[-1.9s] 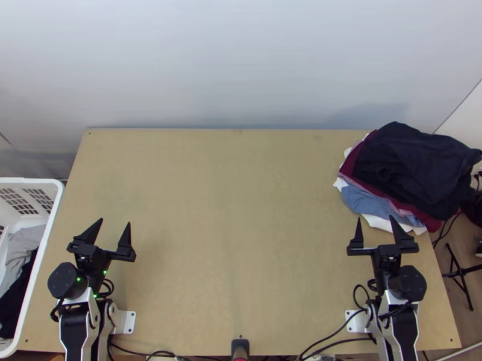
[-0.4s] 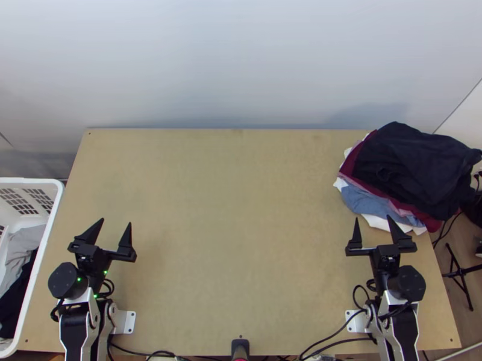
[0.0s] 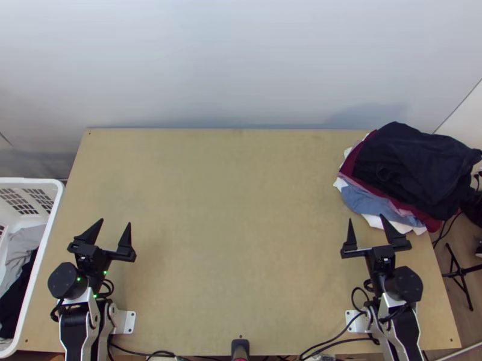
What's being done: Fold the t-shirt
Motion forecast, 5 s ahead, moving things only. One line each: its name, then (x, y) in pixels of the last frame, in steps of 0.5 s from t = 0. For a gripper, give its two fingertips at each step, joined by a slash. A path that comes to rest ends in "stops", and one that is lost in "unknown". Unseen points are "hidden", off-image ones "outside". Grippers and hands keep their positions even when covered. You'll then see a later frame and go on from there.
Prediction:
black t-shirt: (13, 301) (13, 301) (13, 301) (13, 301) (13, 300) (12, 297) (12, 294) (12, 265) (32, 211) (111, 220) (144, 230)
robot's left gripper: (108, 221)/(135, 226) (71, 208)/(102, 207) outside/(18, 230) outside/(8, 269) (3, 287)/(23, 275) (14, 283)/(28, 275) (16, 274)/(16, 274) outside (26, 184)/(26, 184) (155, 188)/(155, 188) (256, 211)/(257, 212)
robot's right gripper: (347, 218)/(380, 213) (369, 193)/(407, 187) (372, 155)/(411, 144) (360, 154)/(397, 143) (357, 153)/(394, 144) (357, 153)/(395, 143) (353, 154)/(390, 143) (343, 164)/(379, 152) (346, 194)/(378, 182) (369, 230)/(403, 225) (380, 244)/(416, 245)

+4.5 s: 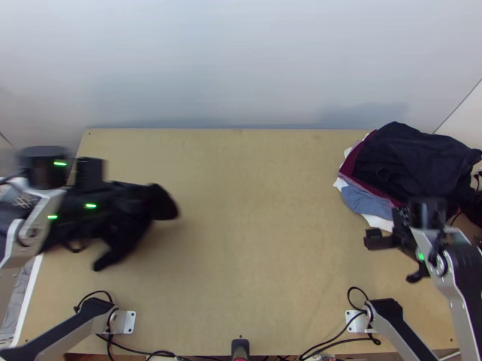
black t-shirt: (111, 220) (144, 230) (177, 240) (190, 244) stops
robot's left gripper: (155, 188)/(155, 188) (256, 211)/(257, 212) (264, 232)/(284, 257) (196, 213)/(216, 228) (140, 201)/(164, 209) (108, 213)/(134, 218) (93, 223)/(120, 229) (87, 230)/(113, 237) (85, 233)/(108, 247) (85, 239)/(103, 258) (88, 244)/(103, 263)
robot's right gripper: (369, 230)/(403, 225) (380, 244)/(416, 245) (372, 249)/(406, 248) (339, 237)/(367, 228) (296, 232)/(317, 220) (278, 232)/(295, 221) (259, 230)/(273, 219) (259, 233)/(267, 226) (260, 227)/(260, 226) stops

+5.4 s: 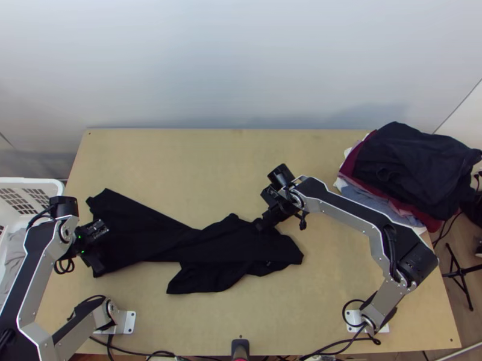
black t-shirt: (190, 244) (190, 242) (198, 229) (203, 212) (212, 198) (228, 220) (245, 250) (234, 241) (226, 227) (224, 218) (224, 217)
robot's left gripper: (91, 244)/(99, 254) (89, 245)/(89, 245) (64, 210)/(64, 210) (46, 172)/(46, 172) (24, 151)/(24, 151) (46, 155)/(46, 155) (56, 188)/(56, 188) (90, 179)/(90, 179) (128, 168)/(128, 168) (139, 156)/(139, 156) (140, 159)/(140, 159)
robot's right gripper: (262, 224)/(262, 224) (263, 222)/(263, 221) (264, 192)/(264, 192) (288, 167)/(288, 167) (345, 159)/(345, 159) (421, 188)/(421, 188) (449, 221)/(449, 221) (347, 170)/(347, 170) (310, 153)/(310, 153) (294, 143)/(294, 143) (292, 148)/(292, 148)

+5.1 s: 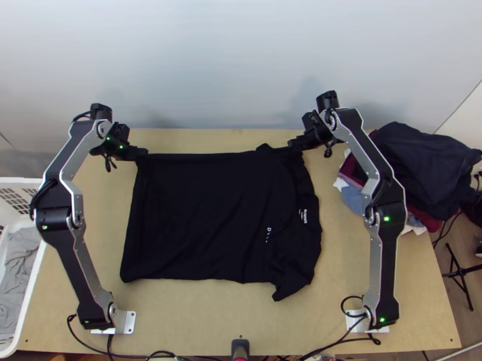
black t-shirt: (224, 217) (224, 223) (224, 232) stops
robot's left gripper: (139, 160)/(139, 160) (136, 180)/(136, 180) (127, 190)/(127, 190) (138, 205)/(138, 205) (126, 201)/(145, 206) (120, 203)/(139, 215) (139, 235)/(151, 257) (151, 255)/(158, 280) (154, 264)/(159, 289) (154, 267)/(157, 285) (152, 267)/(153, 272)
robot's right gripper: (291, 149)/(292, 149) (291, 176)/(291, 176) (303, 194)/(303, 194) (301, 208)/(301, 208) (292, 212)/(310, 205) (302, 228)/(322, 217) (296, 262)/(314, 245) (291, 282)/(304, 261) (287, 292)/(297, 272) (288, 286)/(292, 278) (289, 281)/(289, 281)

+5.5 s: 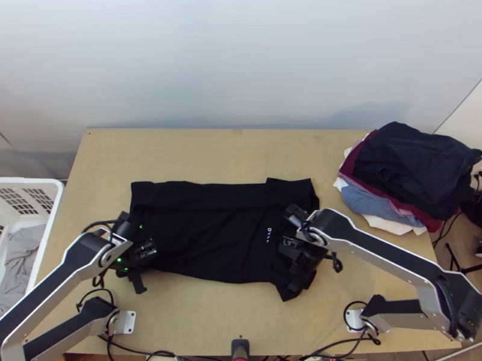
black t-shirt: (225, 232) (227, 224) (228, 217) (228, 212) stops
robot's left gripper: (148, 266)/(148, 266) (144, 245)/(144, 245) (154, 211)/(154, 211) (154, 206)/(155, 208) (137, 187)/(148, 204) (111, 183)/(127, 199) (105, 206)/(124, 212) (112, 213)/(130, 213) (122, 212)/(138, 209) (127, 211)/(142, 205) (128, 212)/(142, 207)
robot's right gripper: (292, 283)/(292, 283) (301, 262)/(301, 261) (303, 226)/(303, 226) (299, 213)/(299, 212) (298, 210)/(298, 210) (297, 210)/(297, 210) (290, 203)/(308, 195) (289, 196)/(293, 194) (280, 210)/(281, 210) (282, 213)/(282, 213) (283, 213)/(283, 213)

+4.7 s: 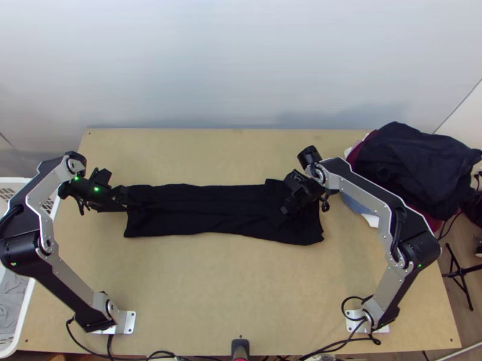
black t-shirt: (227, 211) (227, 211) (227, 211) (229, 211) (218, 211) (206, 212) (214, 212) (235, 211) (245, 211) stops
robot's left gripper: (127, 211)/(141, 206) (128, 212)/(143, 207) (136, 216)/(151, 211) (147, 212)/(151, 211) (139, 210)/(139, 209) (114, 213)/(115, 213) (168, 201)/(169, 201) (237, 198)/(238, 198) (270, 211)/(279, 212) (251, 186)/(270, 188) (214, 212)/(223, 215)
robot's right gripper: (282, 213)/(282, 212) (283, 214)/(283, 214) (283, 215)/(283, 215) (283, 218)/(283, 218) (284, 212)/(284, 212) (287, 211)/(287, 211) (293, 215)/(293, 215) (306, 218)/(306, 218) (316, 219)/(316, 219) (317, 219)/(317, 219) (299, 213)/(299, 213)

